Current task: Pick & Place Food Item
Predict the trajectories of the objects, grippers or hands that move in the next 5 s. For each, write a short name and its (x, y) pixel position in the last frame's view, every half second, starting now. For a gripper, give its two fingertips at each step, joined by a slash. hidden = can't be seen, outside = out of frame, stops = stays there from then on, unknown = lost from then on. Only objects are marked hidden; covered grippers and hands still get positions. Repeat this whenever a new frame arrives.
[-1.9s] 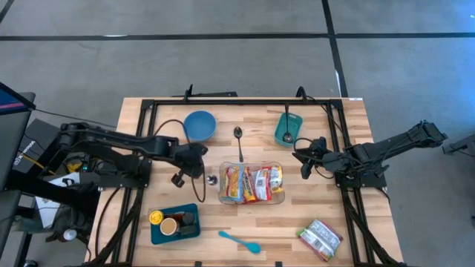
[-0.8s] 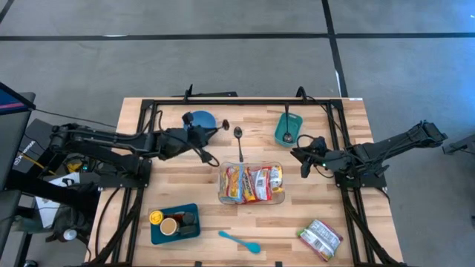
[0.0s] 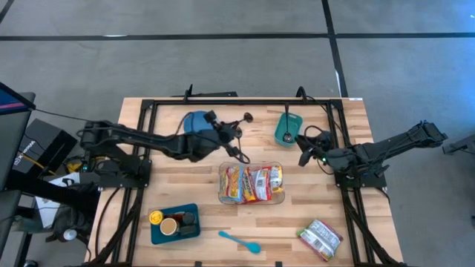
shiny silver spoon: (233, 124) (247, 122) (251, 124) (251, 121) stops
robot's left gripper: (238, 121)/(238, 122) (247, 121)/(247, 122) (249, 122)/(249, 122) (250, 119)/(250, 120) (249, 118)/(249, 119) (249, 118)/(249, 119) (249, 119)/(249, 119) (249, 120)/(249, 120) stops
robot's right gripper: (295, 138)/(298, 136) (296, 127)/(298, 126) (290, 121)/(292, 120) (272, 122)/(274, 121) (265, 126)/(267, 124) (265, 127)/(267, 125) (259, 130)/(262, 128) (259, 129)/(262, 128) (261, 129)/(261, 129) (260, 129)/(261, 129) (264, 127)/(264, 127)

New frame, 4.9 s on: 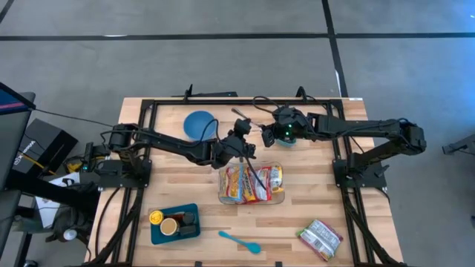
shiny silver spoon: (252, 122) (256, 114) (267, 105) (268, 105) (271, 107) (278, 110) (284, 113) (287, 116) stops
robot's right gripper: (263, 128)/(263, 128) (267, 120)/(267, 120) (277, 111)/(277, 111) (278, 112)/(278, 112) (279, 113)/(279, 113) (285, 118)/(285, 118) (290, 124)/(290, 124) (292, 127)/(293, 127) (293, 128)/(293, 128) (290, 129)/(290, 129) (288, 129)/(288, 129)

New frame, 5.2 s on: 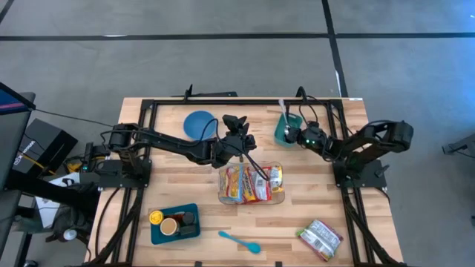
robot's left gripper: (246, 117)/(248, 123) (246, 117)/(248, 123) (246, 117)/(248, 123) (246, 117)/(248, 123) (246, 117)/(248, 123) (246, 117)/(248, 123) (246, 117)/(248, 123) (243, 114)/(245, 120) (221, 109)/(227, 115) (218, 119)/(224, 126) (226, 122)/(229, 127)

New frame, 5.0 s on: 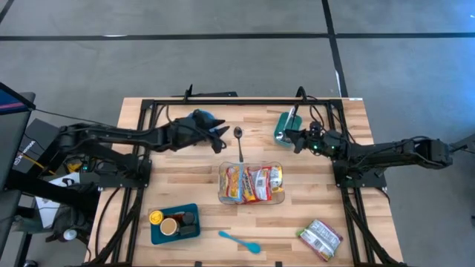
robot's left gripper: (226, 122)/(229, 127) (236, 120)/(238, 124) (240, 121)/(242, 125) (239, 125)/(242, 128) (236, 123)/(239, 126) (237, 121)/(240, 124) (240, 124)/(242, 127) (233, 125)/(235, 128) (235, 126)/(237, 129) stops

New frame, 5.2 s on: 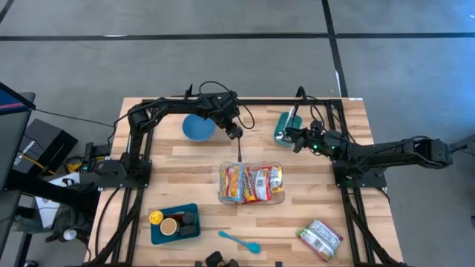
robot's left gripper: (232, 128)/(235, 131) (234, 130)/(236, 133) (235, 129)/(237, 132) (237, 127)/(240, 130) (237, 127)/(239, 130) (238, 130)/(239, 132) (238, 134)/(238, 134) (238, 132)/(238, 132) (241, 132)/(241, 132) (241, 141)/(241, 141) (231, 140)/(231, 141)

